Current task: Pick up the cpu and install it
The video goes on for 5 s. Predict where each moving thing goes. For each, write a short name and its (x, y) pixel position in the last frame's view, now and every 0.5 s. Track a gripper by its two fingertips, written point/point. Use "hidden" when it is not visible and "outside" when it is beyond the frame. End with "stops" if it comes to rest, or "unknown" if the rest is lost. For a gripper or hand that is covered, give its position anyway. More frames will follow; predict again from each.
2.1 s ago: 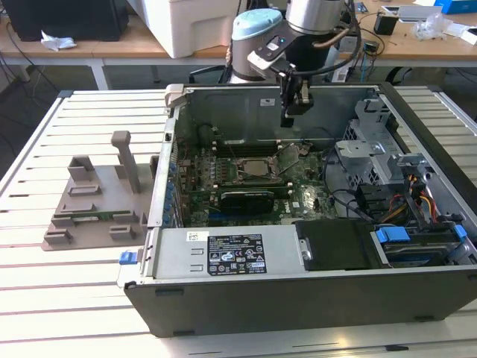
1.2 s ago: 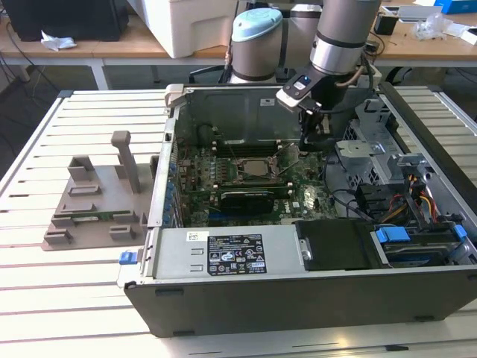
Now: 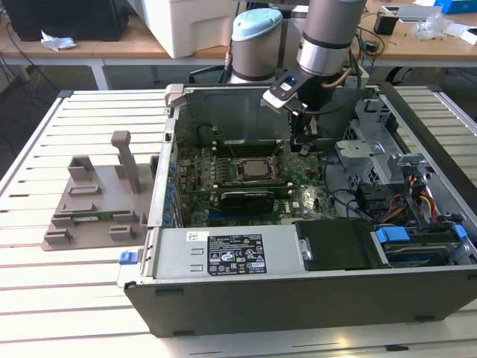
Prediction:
metal CPU socket retention plate: (280, 156) (278, 155) (276, 155) (275, 155) (274, 155) (272, 155) (270, 155) (265, 157) (260, 160) (257, 164) (256, 169)
gripper: (293, 151)/(293, 151) (290, 151)/(290, 151) (287, 151)/(287, 151) (285, 151)/(285, 151) (283, 151)/(283, 151) (280, 151)/(280, 151) (278, 151)/(278, 151) (271, 154)/(271, 154) (255, 161)/(255, 161) (248, 164)/(248, 164) (244, 166)/(244, 166)

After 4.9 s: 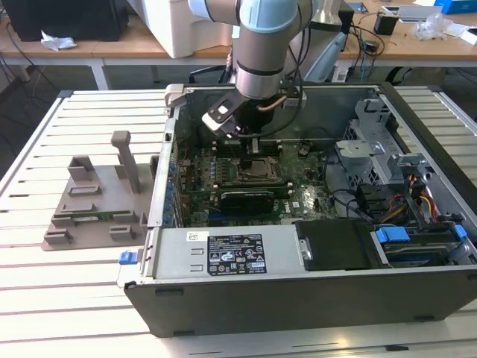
gripper: (244, 166)/(244, 166) (248, 164)/(248, 164) (257, 161)/(257, 161) (258, 149)/(258, 149) (259, 140)/(259, 140) (259, 139)/(259, 139) (259, 140)/(259, 140) stops

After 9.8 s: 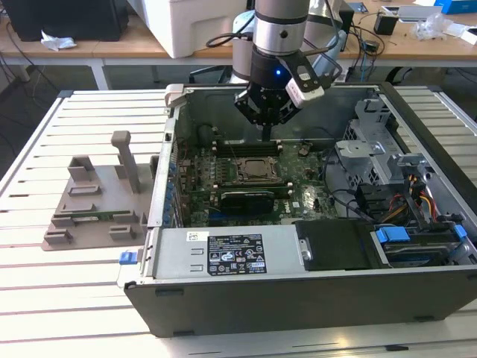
thin metal socket locking lever: (231, 148) (231, 148) (231, 148) (231, 148) (231, 148) (231, 148) (231, 148) (232, 149) (239, 150) (245, 150) (251, 151)
gripper: (265, 141)/(265, 141) (265, 139)/(264, 139) (265, 139)/(264, 139) (259, 139)/(259, 139) (243, 139)/(243, 139) (228, 137)/(227, 137) (220, 135)/(219, 135) (221, 136)/(220, 136) (232, 136)/(232, 136) (242, 136)/(242, 136) (246, 136)/(246, 136)

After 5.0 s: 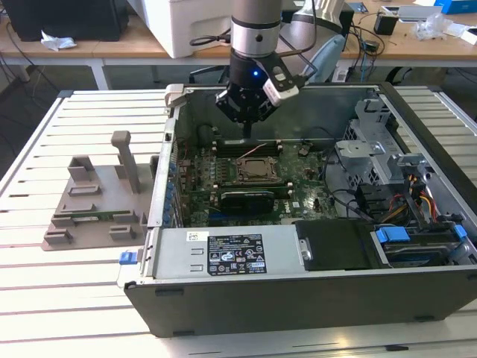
gripper: (246, 136)/(246, 136) (246, 138)/(245, 138) (245, 142)/(244, 142) (244, 146)/(244, 146) (244, 152)/(244, 152) (242, 151)/(241, 151) (244, 151)/(244, 151) (248, 152)/(248, 152) (251, 153)/(251, 153) (255, 154)/(254, 154) (256, 155)/(256, 155)

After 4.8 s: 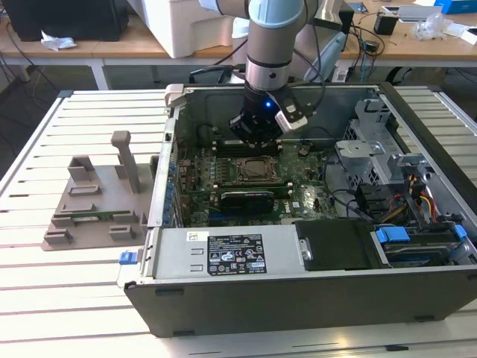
gripper: (256, 155)/(256, 155) (257, 155)/(257, 155) (257, 155)/(257, 155) (258, 152)/(258, 152) (259, 155)/(258, 155) (260, 161)/(259, 161) (260, 164)/(260, 165) (263, 146)/(262, 146) stops

